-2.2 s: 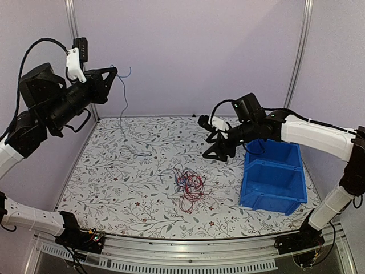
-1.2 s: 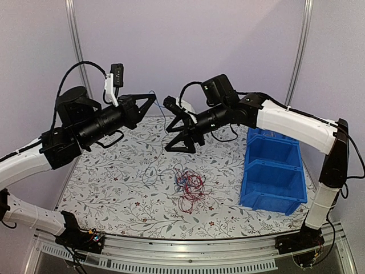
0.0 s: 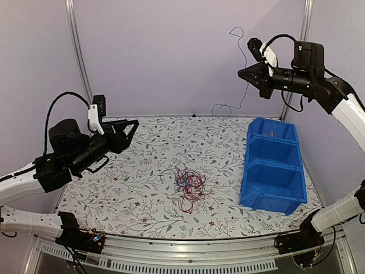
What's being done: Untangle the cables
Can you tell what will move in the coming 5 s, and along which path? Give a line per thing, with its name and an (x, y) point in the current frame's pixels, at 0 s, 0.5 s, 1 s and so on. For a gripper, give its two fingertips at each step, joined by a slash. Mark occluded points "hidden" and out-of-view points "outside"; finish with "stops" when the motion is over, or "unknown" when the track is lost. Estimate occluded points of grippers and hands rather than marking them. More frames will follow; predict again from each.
thin blue cable: (237, 81) (250, 110) (262, 139) (270, 157) stops
thin blue cable: (179, 179) (179, 179) (179, 179) (179, 179) (179, 179) (179, 179) (179, 179) (179, 179) (179, 179) (180, 174) (182, 163)
robot's left gripper: (128, 122)/(138, 122) (128, 125)/(139, 125) (132, 128)/(144, 128) (141, 129)/(153, 131) (153, 139)/(165, 141) (168, 162)/(179, 163) (174, 165)/(182, 165) (175, 167)/(180, 166) (175, 166)/(180, 165) (171, 159)/(180, 160) (181, 153)/(188, 154)
robot's right gripper: (240, 74)/(240, 74) (279, 109)/(279, 109) (280, 134)/(280, 134) (274, 156)/(279, 152) (273, 127)/(279, 122) (235, 148)/(237, 141) (202, 166)/(204, 160) (189, 171)/(190, 165) (189, 171)/(189, 167) (189, 168)/(189, 168) (182, 140)/(182, 140)

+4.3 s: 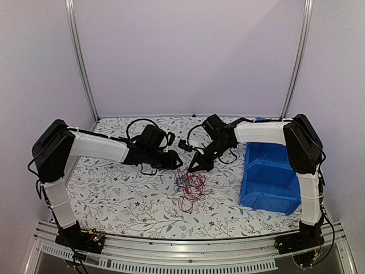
thin blue cable: (179, 179) (181, 168) (182, 157) (199, 120) (249, 85) (273, 103) (270, 131) (271, 143) (273, 155) (273, 159) (273, 159)
thin blue cable: (183, 181) (184, 179) (185, 178) (182, 180) (179, 182) (179, 182) (179, 182) (179, 182) (179, 182) (174, 183) (166, 185)
thin red cable: (191, 190) (191, 189) (191, 188) (187, 190) (184, 192) (184, 192) (184, 192) (184, 192) (184, 192) (182, 192) (178, 193)
red cable bundle: (191, 186) (191, 185) (190, 183) (186, 185) (182, 186) (181, 186) (181, 185) (180, 184) (180, 183) (176, 185) (170, 187)
robot's left gripper: (176, 164)/(182, 164) (175, 151)/(184, 153) (190, 158)/(190, 158) (180, 166)/(180, 166) (164, 174)/(164, 174) (164, 175)/(164, 175) (164, 174)/(165, 174) (165, 175)/(166, 175) (165, 164)/(166, 164) (156, 162)/(156, 162) (134, 181)/(143, 179)
robot's right gripper: (189, 171)/(189, 171) (184, 148)/(184, 148) (183, 141)/(183, 141) (197, 95)/(197, 95) (274, 31)/(274, 31) (283, 79)/(283, 79) (286, 100)/(286, 100) (284, 128)/(284, 128) (275, 136)/(281, 130) (213, 153)/(214, 146) (183, 180)/(184, 172)

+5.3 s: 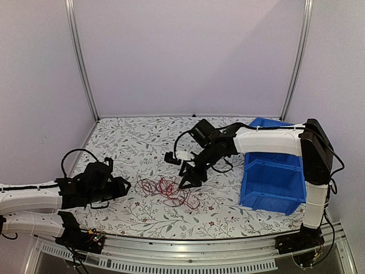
thin blue cable: (161, 187) (161, 187) (161, 186) (141, 136) (106, 70) (140, 106) (151, 121) (156, 131) (164, 132) (200, 125) (249, 132)
thin red cable: (176, 193) (176, 193) (176, 192) (179, 184) stops
red cable bundle: (165, 189) (165, 189) (166, 188) (172, 175) (169, 181) stops
robot's left gripper: (123, 187)/(130, 185) (129, 188)/(136, 187) (141, 182)/(141, 182) (114, 106)/(114, 106) (82, 27)/(83, 27) (119, 68)/(119, 68) (137, 91)/(137, 91) (143, 93)/(143, 93) (139, 92)/(140, 92) (144, 113)/(157, 117) (151, 127)/(163, 132)
robot's right gripper: (180, 188)/(180, 176) (181, 198)/(181, 186) (179, 202)/(179, 186) (180, 198)/(181, 193) (177, 195)/(179, 189) (183, 189)/(186, 175) (185, 137)/(189, 121) (162, 134)/(165, 116) (161, 127)/(161, 127) (203, 112)/(203, 111) (269, 107)/(269, 106)

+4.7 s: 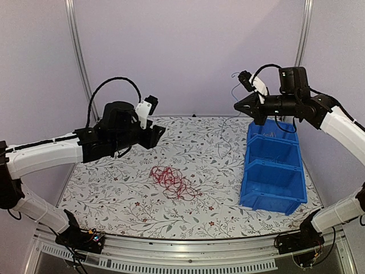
thin blue cable: (230, 119) (265, 145) (272, 154) (271, 158) stops
thin red cable: (177, 186) (177, 186) (177, 186) (177, 186) (177, 186) (177, 186) (178, 184) (185, 168) (204, 131) (229, 108) (247, 109)
red cable bundle: (172, 181) (172, 181) (172, 181) (172, 181) (172, 181) (172, 181) (173, 181) (176, 180) (181, 181) (203, 178) (230, 174)
robot's left gripper: (151, 123)/(164, 130) (151, 128)/(162, 134) (150, 126)/(161, 132) (158, 143)/(166, 147) (156, 153)/(165, 156) (154, 151)/(162, 153) (163, 153)/(173, 159) (173, 163)/(183, 168) (192, 164)/(194, 165) (187, 167)/(188, 167) (189, 161)/(198, 167)
robot's right gripper: (236, 106)/(236, 106) (281, 122)/(281, 122) (277, 135)/(285, 128) (241, 139)/(246, 129) (197, 188)/(199, 177) (191, 191)/(192, 186) (188, 188)/(188, 188) (184, 169)/(184, 169) (196, 115)/(196, 115) (257, 41)/(257, 41) (265, 51)/(265, 51)

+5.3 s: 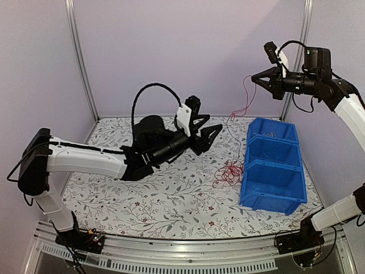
thin red cable: (238, 123) (233, 134) (235, 127) (266, 89) (250, 111) (251, 114) (244, 127) (238, 138) (235, 143) (223, 147) (198, 153)
red cable bundle: (230, 174) (230, 174) (230, 174) (229, 185) (227, 205) (228, 205) (228, 205) (228, 205) (228, 205) (227, 204) (223, 202)
robot's left gripper: (209, 117)/(221, 127) (229, 101)/(238, 106) (233, 107)/(235, 107) (222, 152)/(223, 152) (214, 150)/(225, 155) (232, 169)/(237, 175) (226, 175)/(234, 185) (230, 150)/(240, 159) (239, 154)/(245, 158) (235, 161)/(235, 161) (194, 134)/(194, 134)
robot's right gripper: (252, 78)/(252, 78) (238, 98)/(238, 98) (243, 82)/(243, 82) (289, 18)/(289, 18) (262, 59)/(262, 59) (264, 54)/(264, 54) (254, 80)/(254, 80) (244, 96)/(244, 96) (237, 101)/(237, 101) (234, 108)/(236, 102) (215, 164)/(217, 152)

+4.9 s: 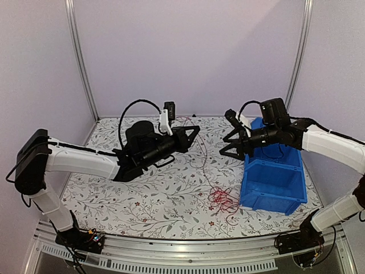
thin red cable: (201, 153) (188, 154) (153, 101) (134, 89) (95, 100) (129, 148) (151, 167) (151, 170) (154, 166) (184, 139) (244, 89)
red cable bundle: (225, 203) (218, 201) (218, 199) (218, 196) (219, 195) stops
robot's left gripper: (199, 129)/(199, 129) (183, 134)/(183, 134) (143, 55)/(143, 54) (108, 35)/(109, 35) (80, 34)/(81, 34) (125, 114)/(125, 114) (148, 137)/(148, 137) (153, 134)/(153, 134) (155, 135)/(156, 135) (146, 163)/(155, 164) (150, 170)/(160, 172)
robot's right gripper: (220, 153)/(224, 141) (202, 194)/(204, 185) (203, 195)/(205, 190) (204, 193)/(208, 184) (207, 190)/(211, 181) (200, 154)/(203, 140) (183, 149)/(183, 136) (164, 159)/(166, 150) (158, 153)/(158, 152) (201, 81)/(201, 80) (260, 54)/(260, 54)

